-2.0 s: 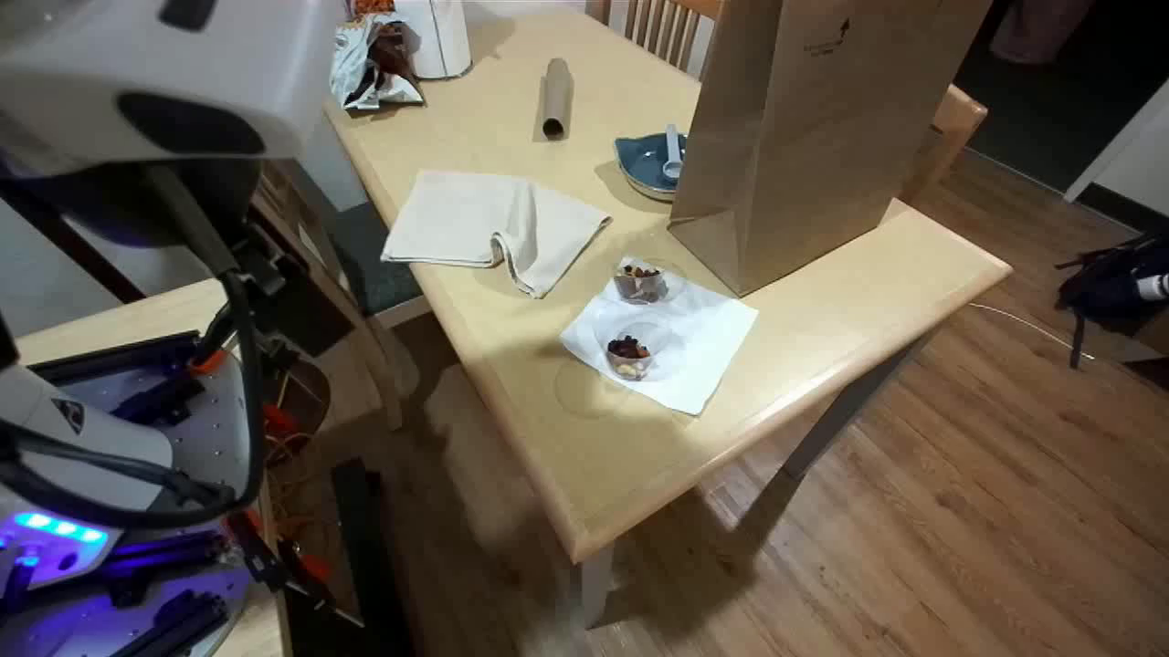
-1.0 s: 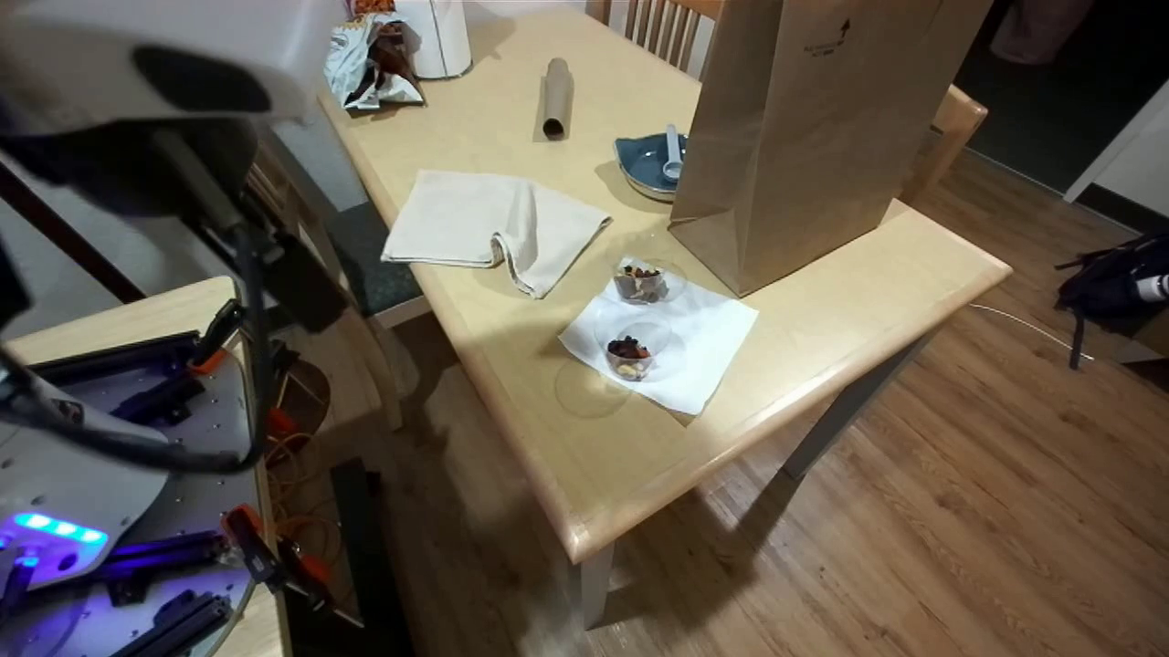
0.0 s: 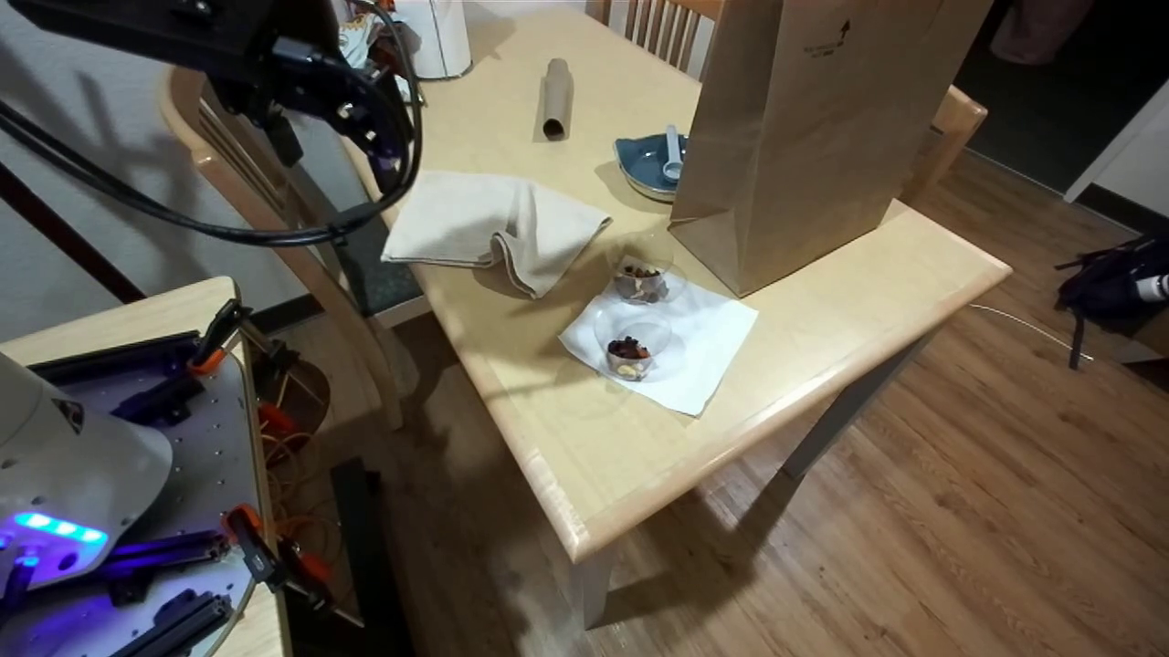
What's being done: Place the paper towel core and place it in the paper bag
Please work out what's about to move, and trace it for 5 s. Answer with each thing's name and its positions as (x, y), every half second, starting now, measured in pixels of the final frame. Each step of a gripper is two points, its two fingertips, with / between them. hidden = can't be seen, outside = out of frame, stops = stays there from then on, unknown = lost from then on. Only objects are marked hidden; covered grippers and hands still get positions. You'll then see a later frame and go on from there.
gripper: (387, 188)/(300, 163) (436, 118)/(354, 127) (498, 50)/(441, 86) (523, 38)/(473, 80) (456, 21)/(404, 45) (501, 32)/(449, 54) (528, 74)/(479, 92) (562, 85)/(515, 103) (553, 94)/(507, 109) (558, 82)/(513, 98) (547, 116)/(501, 126)

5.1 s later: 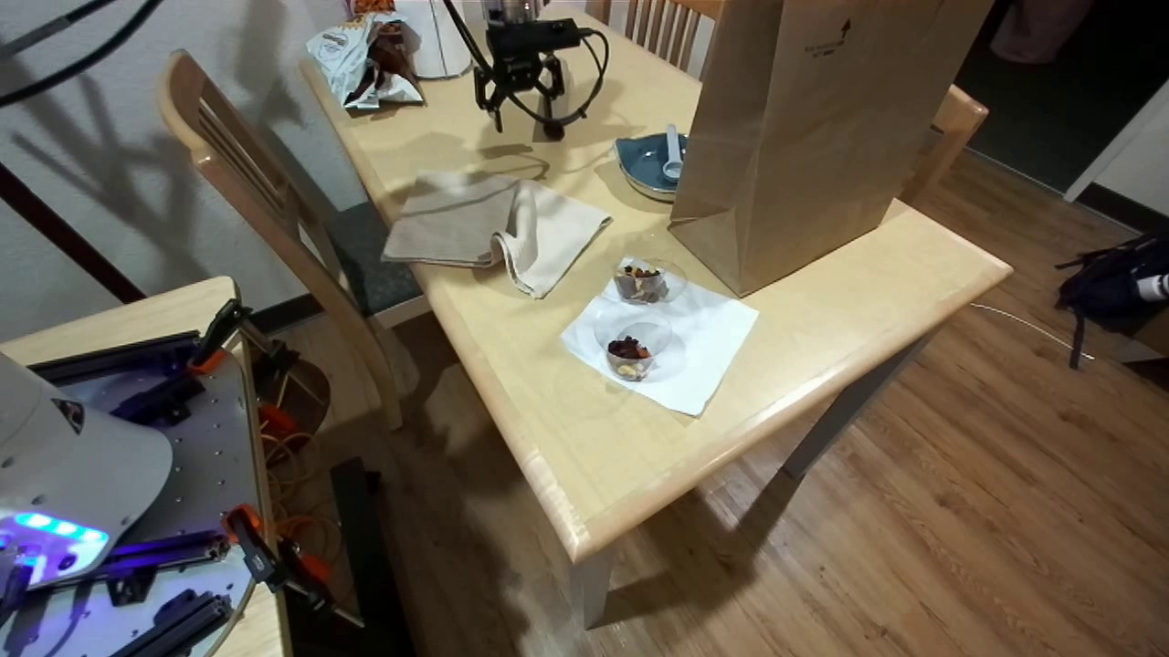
cardboard paper towel core: (555, 99) (555, 99) (555, 99) (555, 99) (555, 99) (555, 99) (561, 101) (586, 75) (608, 40) hidden hidden
gripper: (547, 121)/(502, 130) (555, 96)/(511, 109) (565, 110)/(519, 121) (572, 102)/(527, 115) (568, 110)/(524, 123) (567, 122)/(538, 130) (569, 125)/(561, 127) (597, 108)/(596, 109) (612, 32)/(611, 33) outside outside

